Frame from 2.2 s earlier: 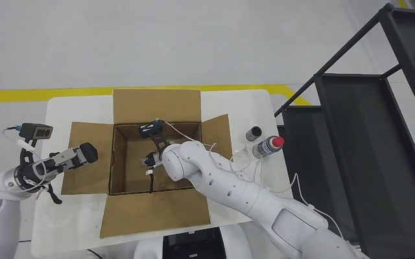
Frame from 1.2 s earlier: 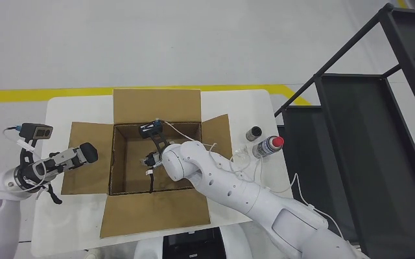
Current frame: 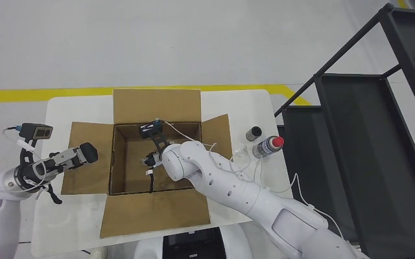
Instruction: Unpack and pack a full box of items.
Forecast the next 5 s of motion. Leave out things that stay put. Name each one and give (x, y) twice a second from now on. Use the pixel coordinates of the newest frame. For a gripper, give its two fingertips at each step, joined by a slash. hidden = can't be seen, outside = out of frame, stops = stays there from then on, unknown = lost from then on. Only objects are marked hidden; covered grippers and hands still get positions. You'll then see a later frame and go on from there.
white tape roll: hidden hidden hidden hidden hidden hidden hidden hidden (172, 167) (158, 160) (154, 160)
robot's right gripper: (139, 163)/(174, 148) (139, 163)/(174, 148) (139, 163)/(174, 148) (144, 161)/(178, 148) (157, 167)/(192, 158) (169, 167)/(189, 164) (175, 168)/(189, 166) (176, 169)/(187, 168) (178, 168)/(178, 168) (164, 160)/(165, 160) (155, 160)/(156, 160)

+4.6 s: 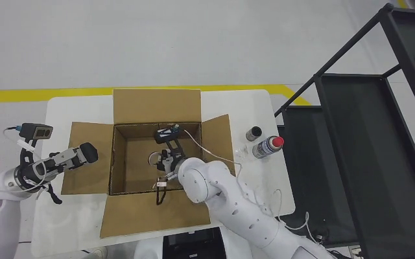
white tape roll: (155, 159) (153, 161) (151, 163) (173, 166) (210, 165) (247, 169) (253, 172) (254, 176) (254, 180) (252, 183) (252, 185)
robot's right gripper: (160, 157)/(161, 157) (155, 160)/(156, 160) (155, 160)/(156, 160) (155, 161)/(156, 160) (212, 162)/(213, 162) (254, 167)/(254, 167) (252, 173)/(252, 173) (259, 178)/(259, 178) (256, 182)/(257, 182) (256, 185)/(256, 185) (254, 188)/(256, 188)

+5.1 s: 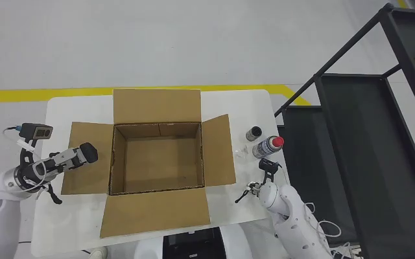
robot's right gripper: (251, 186)/(259, 190) (239, 179)/(270, 191) (231, 190)/(257, 190) (241, 187)/(266, 194) (247, 188)/(256, 191) (249, 188)/(251, 189) (244, 185)/(256, 190) (244, 185)/(255, 189) (249, 186)/(250, 187) (249, 186)/(249, 186) (252, 180)/(252, 180)

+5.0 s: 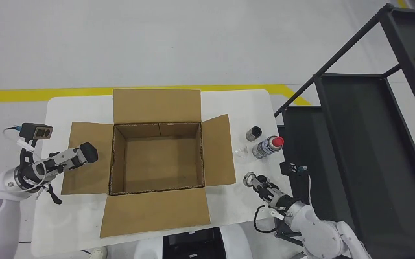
white tape roll: (250, 179) (234, 159) (202, 155) (173, 158) (168, 154) (170, 154) hidden (175, 156) stops
robot's right gripper: (252, 180)/(252, 180) (247, 159)/(248, 159) (203, 150)/(204, 150) (176, 154)/(176, 154) (173, 154)/(173, 154) (176, 154)/(176, 154) (158, 156)/(181, 155) (146, 161)/(187, 149) (206, 154)/(240, 140) (251, 156)/(284, 151) (256, 154)/(298, 156)

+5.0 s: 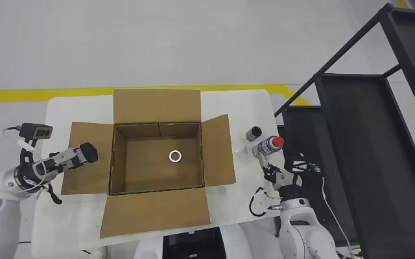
blue spray can with red cap: (267, 147) (267, 147) (267, 147) (267, 147) (267, 147) (267, 147) (268, 147) (270, 147) (276, 141) (250, 135) (179, 150)
robot's right gripper: (256, 154)/(298, 156) (251, 156)/(291, 161) (249, 156)/(286, 163) (251, 151)/(285, 161) (252, 145)/(285, 156) (251, 144)/(282, 156) (254, 142)/(280, 152) (259, 143)/(274, 150) (268, 136)/(286, 143) (242, 129)/(261, 129) (165, 158)/(184, 151)

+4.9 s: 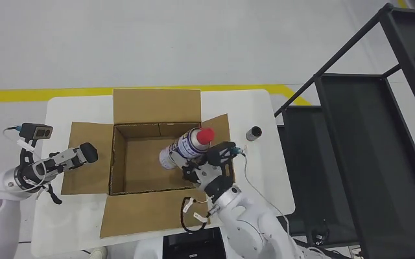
blue spray can with red cap: (185, 148) (158, 159) (157, 159) (152, 158) (161, 154) (175, 162) (178, 164) stops
robot's right gripper: (173, 152)/(192, 144) (146, 164)/(166, 159) (147, 160)/(166, 157) (135, 162)/(165, 158) (129, 165)/(168, 151) (177, 160)/(213, 141) (241, 134)/(267, 136) (247, 121)/(275, 130) (246, 126)/(276, 137) (243, 126)/(273, 137) (241, 130)/(271, 140)

